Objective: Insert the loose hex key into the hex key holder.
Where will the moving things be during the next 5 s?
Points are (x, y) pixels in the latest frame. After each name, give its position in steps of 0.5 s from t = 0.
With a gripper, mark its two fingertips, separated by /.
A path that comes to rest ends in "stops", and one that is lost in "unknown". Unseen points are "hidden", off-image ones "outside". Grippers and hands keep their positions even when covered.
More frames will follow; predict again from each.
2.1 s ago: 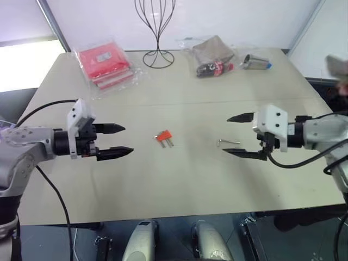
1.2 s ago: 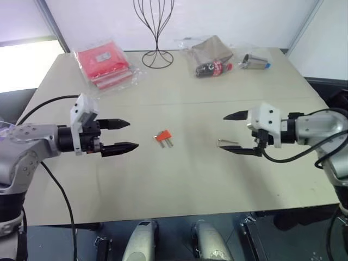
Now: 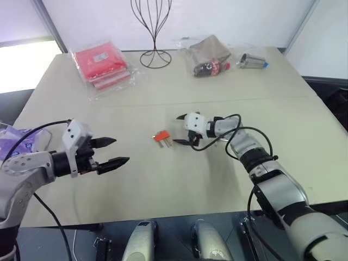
orange hex key holder with keys: (162, 138) (158, 138) (154, 139) (154, 139) (152, 140) (151, 137) (154, 127) (154, 120) (155, 122) (157, 121) (159, 120)
left gripper: (116, 140)/(130, 158) (115, 141)/(129, 158) (116, 141)/(129, 159) (118, 142)/(132, 160) (119, 142)/(132, 160) (119, 141)/(134, 159) (128, 130)/(142, 147) (148, 110)/(158, 128) (157, 107)/(165, 127) (160, 105)/(169, 126) (161, 110)/(166, 121)
right gripper: (176, 119)/(172, 140) (171, 121)/(168, 142) (162, 125)/(158, 146) (162, 127)/(157, 147) (160, 130)/(155, 146) (157, 132)/(156, 140) (160, 122)/(160, 131) (163, 114)/(164, 124) (163, 115)/(165, 126) (166, 114)/(167, 125) (167, 112)/(168, 123)

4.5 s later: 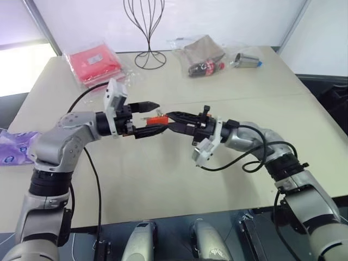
orange hex key holder with keys: (157, 121) (159, 120) (160, 119) (160, 119) (160, 121) (160, 122) (159, 123) (158, 123) (159, 121) (161, 114) (162, 110)
silver L-shaped hex key: hidden hidden hidden hidden hidden (219, 140) (219, 140) (219, 139) (210, 107) (190, 68) (175, 77)
left gripper: (160, 105)/(169, 126) (161, 110)/(166, 121) (162, 113)/(164, 117) (162, 113)/(164, 117) (161, 116)/(164, 119) (161, 118)/(164, 121) (160, 118)/(163, 122) (159, 118)/(162, 122) (159, 116)/(163, 120) (161, 110)/(165, 114) (162, 105)/(166, 109)
right gripper: (166, 114)/(167, 125) (167, 112)/(168, 123) (168, 111)/(169, 122) (168, 111)/(169, 122) (191, 99)/(189, 120) (210, 94)/(205, 120) (212, 113)/(209, 130) (213, 129)/(212, 136) (206, 96)/(205, 98) (190, 51)/(188, 55) (174, 62)/(173, 66)

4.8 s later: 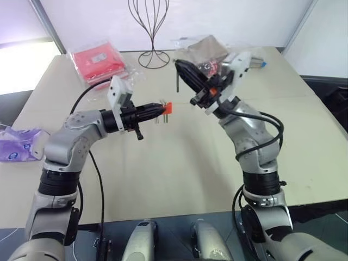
orange hex key holder with keys: (163, 110) (162, 109) (162, 108) (162, 108) (162, 107) (161, 105) (161, 103) (173, 114) (194, 134) (198, 144) (199, 148)
silver L-shaped hex key: (177, 76) (173, 80) (168, 85) (166, 87) (166, 87) (165, 91) (165, 99) (178, 115) (199, 134) (202, 142) (203, 146)
left gripper: (163, 105)/(166, 109) (162, 105)/(166, 108) (162, 104)/(166, 107) (162, 102)/(165, 106) (162, 101)/(165, 105) (161, 100)/(165, 104) (160, 98)/(164, 101) (173, 109)/(176, 112) (192, 126)/(196, 131) (191, 134)/(199, 139) (187, 132)/(202, 140)
right gripper: (176, 60)/(175, 64) (171, 65)/(170, 68) (166, 69)/(165, 73) (164, 72)/(163, 76) (165, 72)/(163, 76) (164, 76)/(163, 79) (187, 98)/(179, 113) (221, 113)/(209, 138) (236, 114)/(224, 142) (238, 113)/(224, 140) (238, 111)/(223, 138)

